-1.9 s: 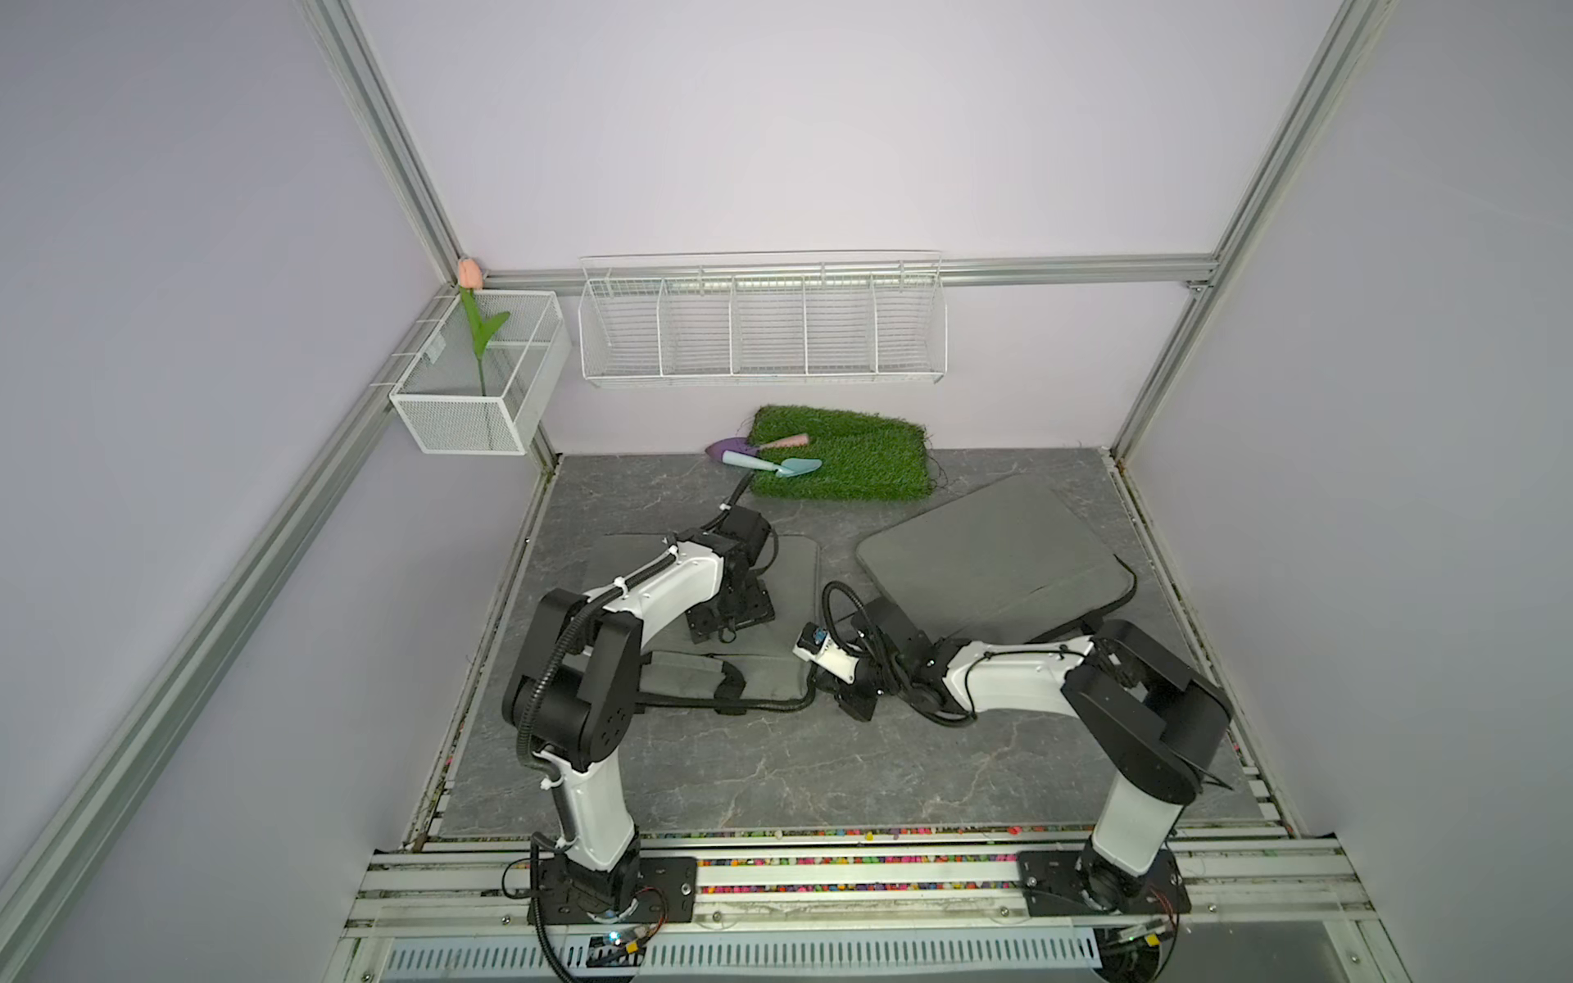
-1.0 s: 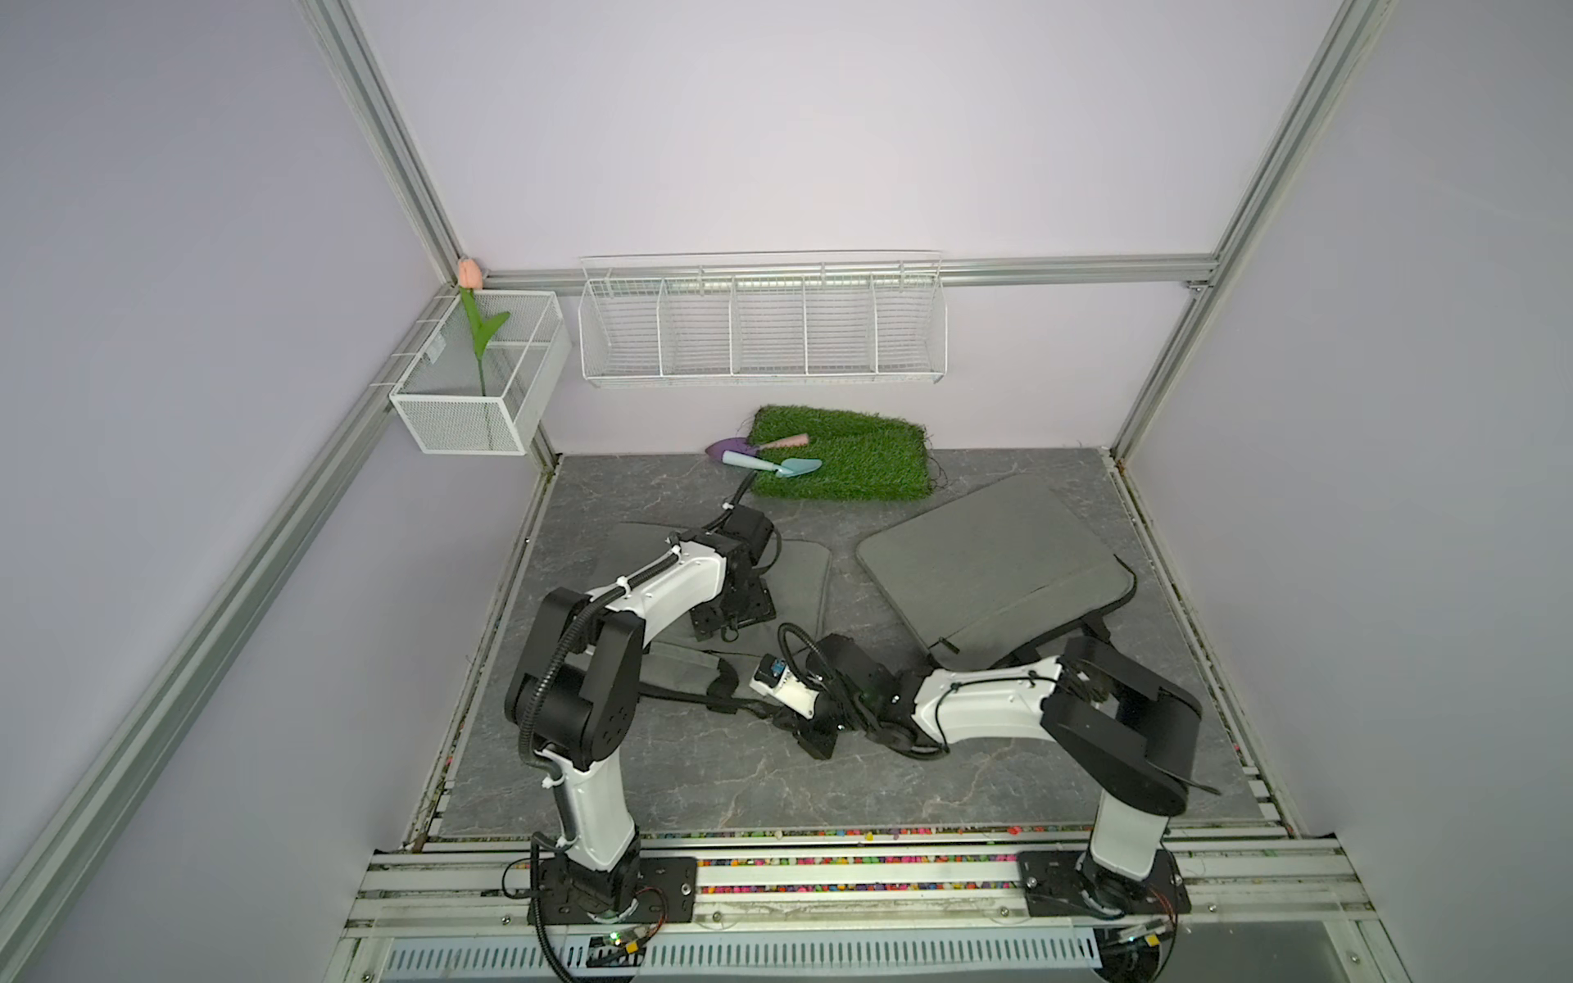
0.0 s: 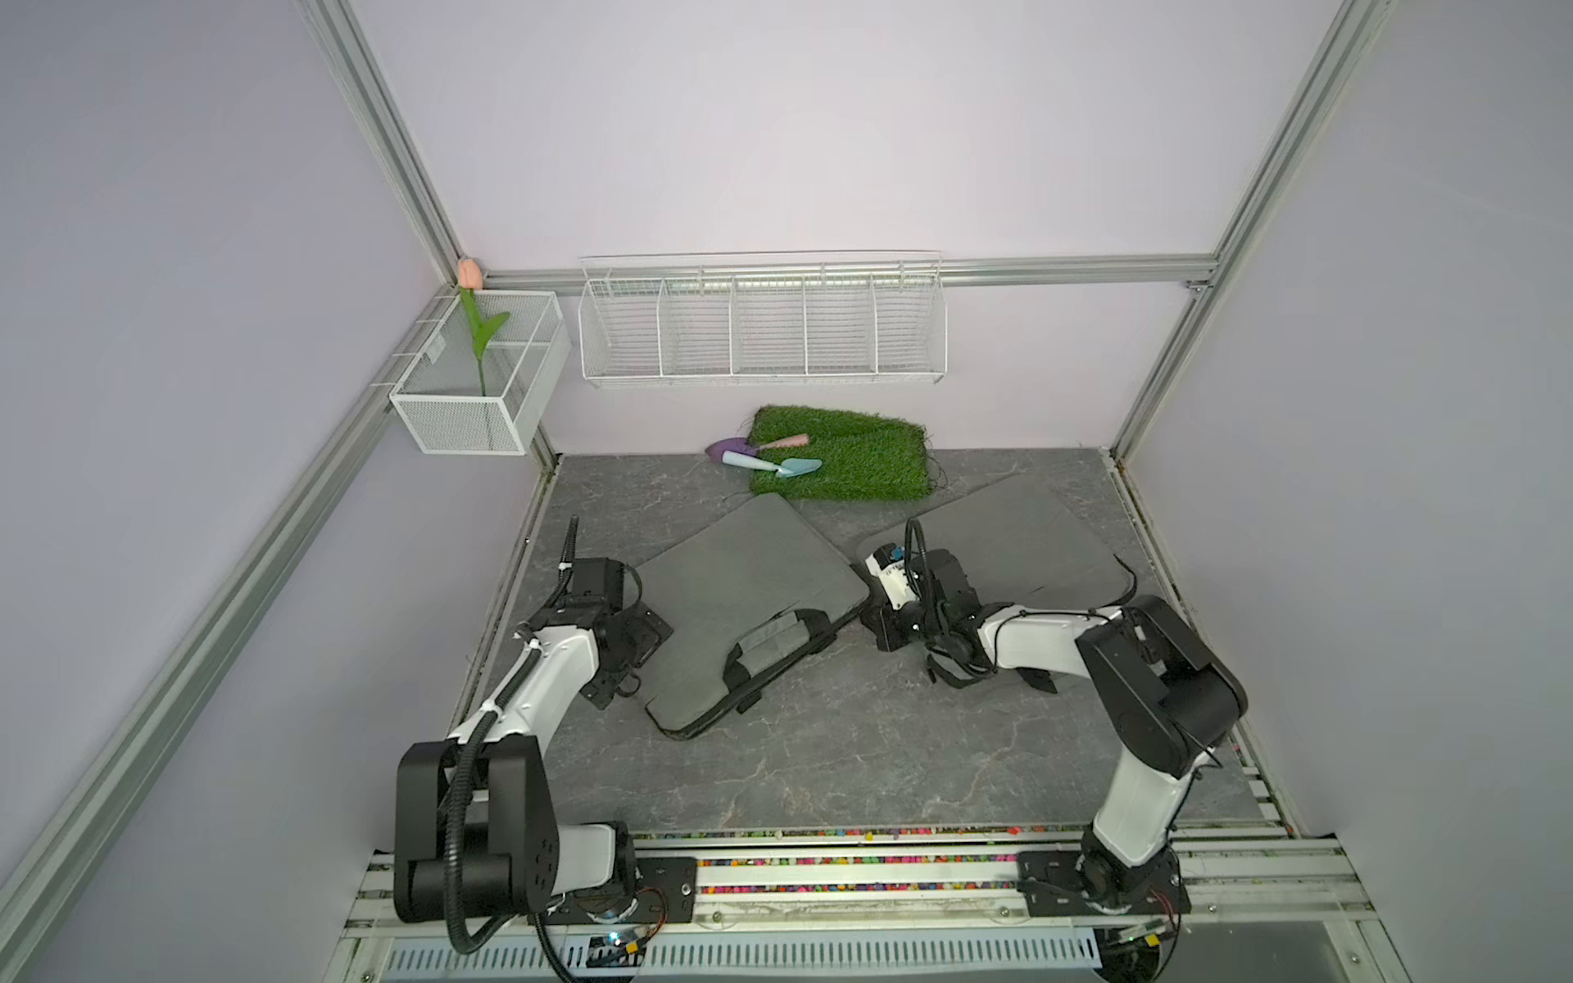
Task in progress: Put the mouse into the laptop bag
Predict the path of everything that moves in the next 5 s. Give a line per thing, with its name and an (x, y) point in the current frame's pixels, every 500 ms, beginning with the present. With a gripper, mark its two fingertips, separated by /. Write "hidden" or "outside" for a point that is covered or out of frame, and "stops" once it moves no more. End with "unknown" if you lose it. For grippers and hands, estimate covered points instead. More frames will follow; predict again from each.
gray laptop bag: (728, 607) (728, 607) (753, 614) (765, 617) (772, 625) (773, 634) (765, 645) (765, 629) (764, 604) (766, 614) (773, 632)
robot's left gripper: (614, 686)/(657, 639) (665, 711)/(689, 657) (686, 707)/(711, 655) (682, 706)/(708, 654) (604, 671)/(624, 611) (626, 632)/(654, 580) (618, 578)/(649, 537) (649, 579)/(678, 542) (645, 595)/(672, 557) (653, 618)/(676, 579) (648, 616)/(675, 574)
robot's right gripper: (862, 618)/(863, 617) (856, 633)/(856, 633) (795, 693)/(796, 692) (728, 739)/(729, 738) (753, 747)/(754, 746) (812, 721)/(812, 721) (759, 748)/(760, 747) (784, 721)/(784, 720) (811, 640)/(811, 640) (825, 683)/(826, 682) (827, 710)/(828, 709)

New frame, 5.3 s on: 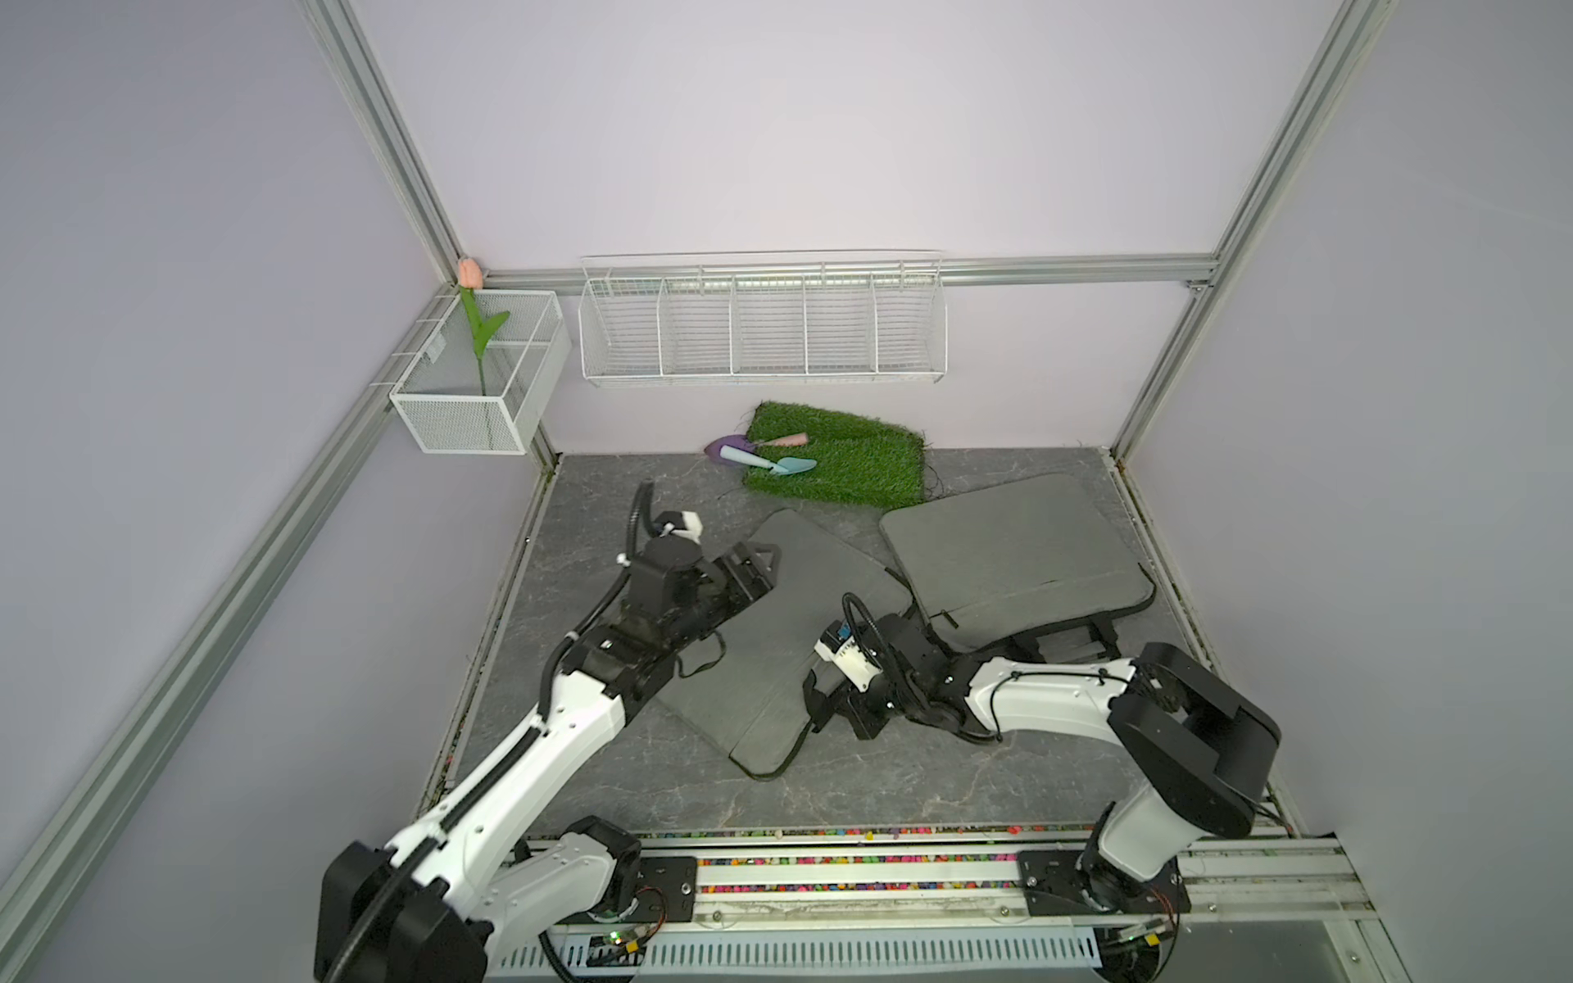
gray laptop bag: (777, 634) (779, 639) (779, 639) (778, 640) (777, 636) (778, 621) (779, 607) (784, 609) (788, 608) stops
robot's left gripper: (735, 580)/(773, 553) (826, 607)/(863, 585) (857, 581)/(890, 560) (860, 576)/(892, 555) (752, 567)/(789, 532) (622, 636)/(652, 589) (662, 661)/(691, 618) (677, 672)/(712, 631) (677, 669)/(712, 628) (788, 661)/(807, 651) (876, 652)/(886, 647)
robot's right gripper: (831, 704)/(832, 704) (837, 706)/(838, 705) (818, 733)/(819, 732) (760, 788)/(761, 786) (753, 790)/(754, 789) (782, 767)/(782, 766) (812, 746)/(813, 745) (831, 744)/(833, 743) (850, 732)/(851, 731) (858, 725)/(858, 725) (880, 717)/(881, 716)

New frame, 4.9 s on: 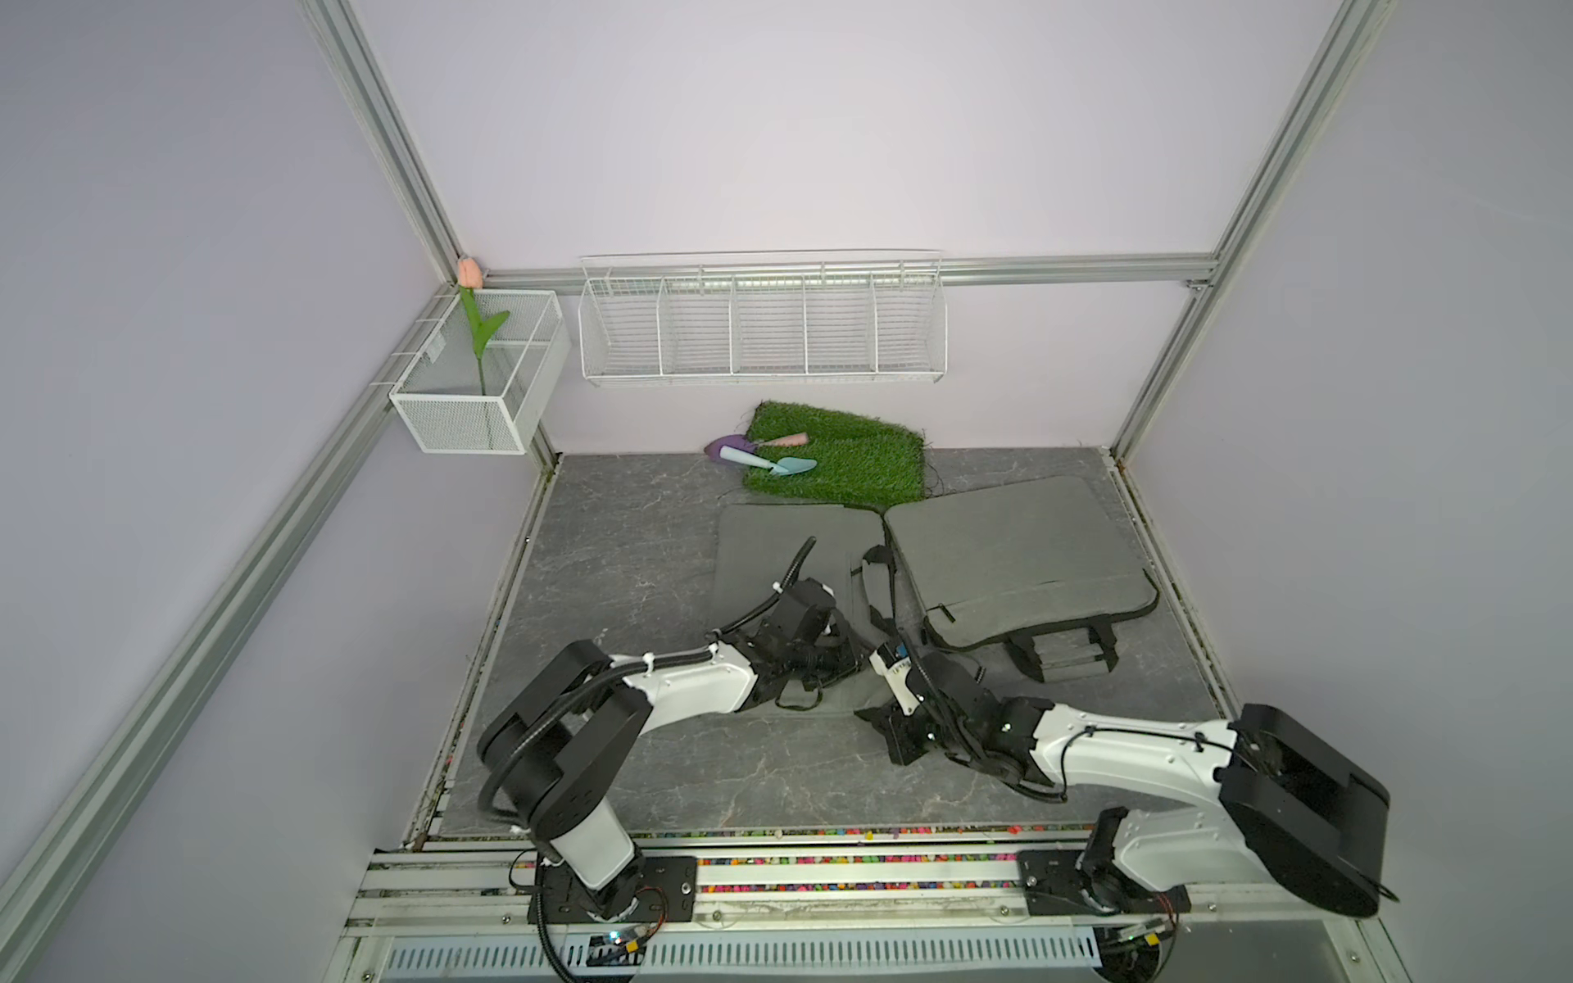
gray laptop bag: (796, 605) (795, 602) (795, 599) (794, 597) (794, 597) (794, 597) (769, 597) (768, 595) stops
robot's left gripper: (864, 660)/(874, 654) (897, 639)/(905, 634) (877, 642)/(877, 642) (881, 641)/(882, 641) (880, 640)/(880, 640) (880, 638)/(890, 631) (792, 626)/(830, 602) (719, 731)/(755, 714) (721, 739)/(755, 726) (739, 732)/(773, 724) (752, 733)/(787, 729)
robot's right gripper: (870, 723)/(871, 722) (870, 724)/(871, 723) (861, 727)/(862, 726) (835, 726)/(836, 726) (840, 726)/(841, 725) (816, 749)/(831, 733) (850, 709)/(899, 688) (811, 702)/(854, 701) (784, 698)/(811, 703) (792, 695)/(794, 696) (786, 688)/(787, 688)

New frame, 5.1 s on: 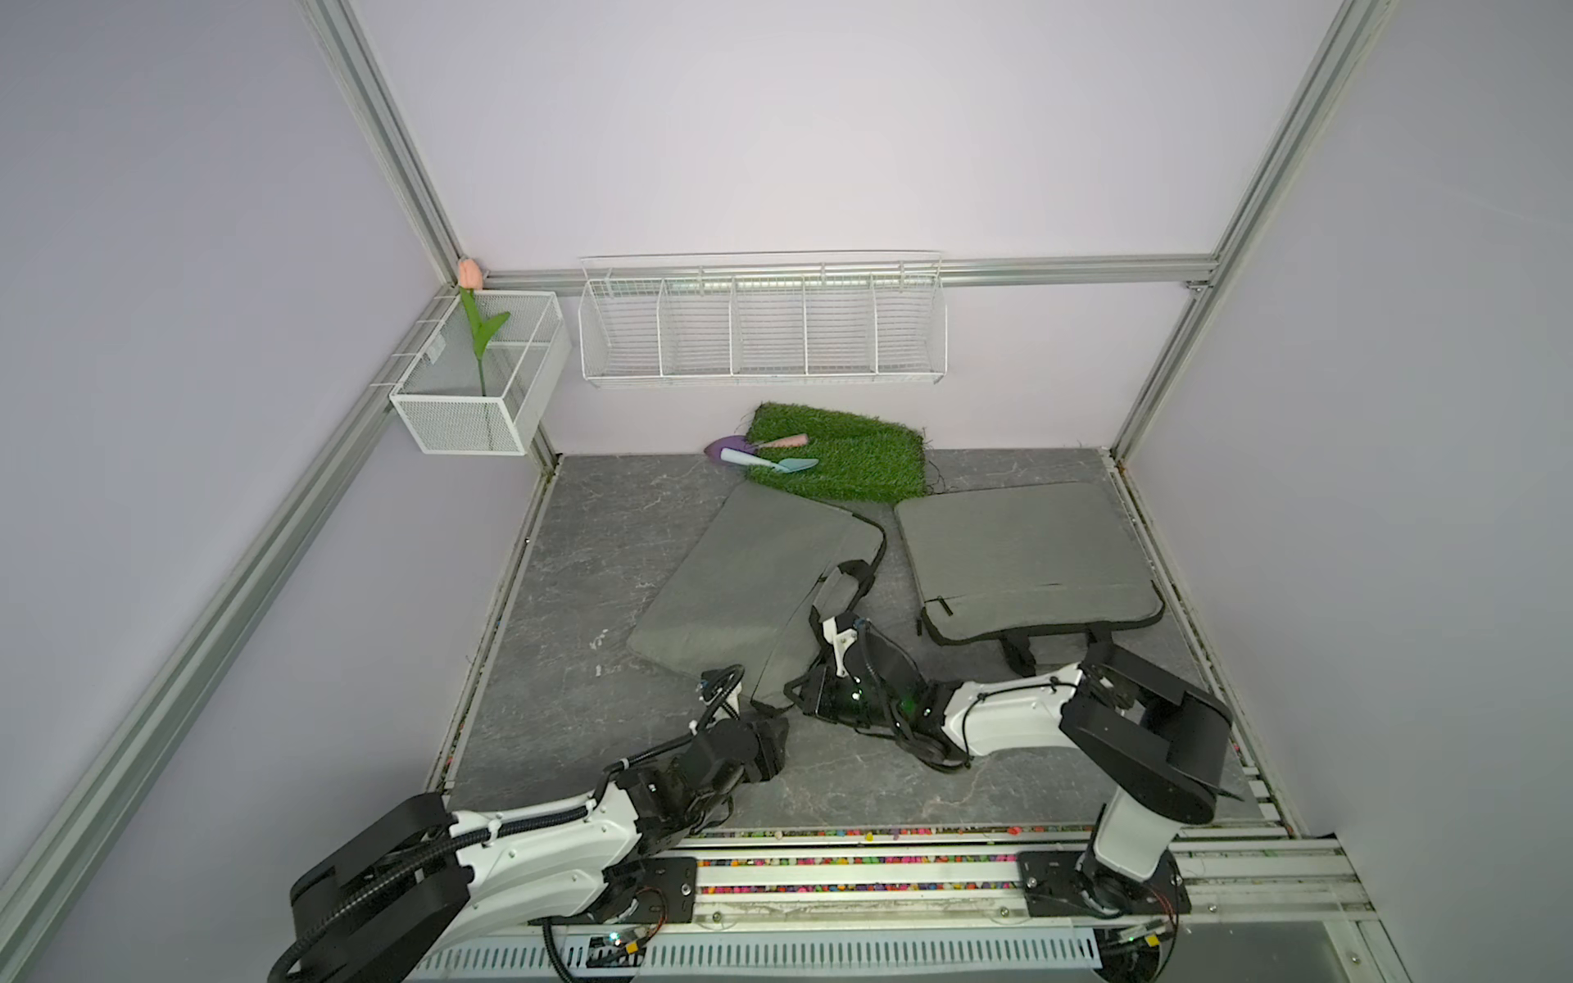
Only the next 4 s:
robot's left gripper: (754, 728)/(785, 724) (763, 722)/(781, 721) (780, 711)/(783, 711) (769, 705)/(769, 705) (770, 701)/(770, 701) (677, 649)/(739, 623) (546, 649)/(607, 615) (569, 586)/(628, 565) unknown
robot's right gripper: (786, 687)/(787, 687) (785, 683)/(786, 684) (785, 681)/(786, 682) (790, 676)/(791, 676) (801, 673)/(803, 674) (857, 605)/(905, 611) (1042, 604)/(1100, 613) (1042, 593)/(1096, 600) unknown

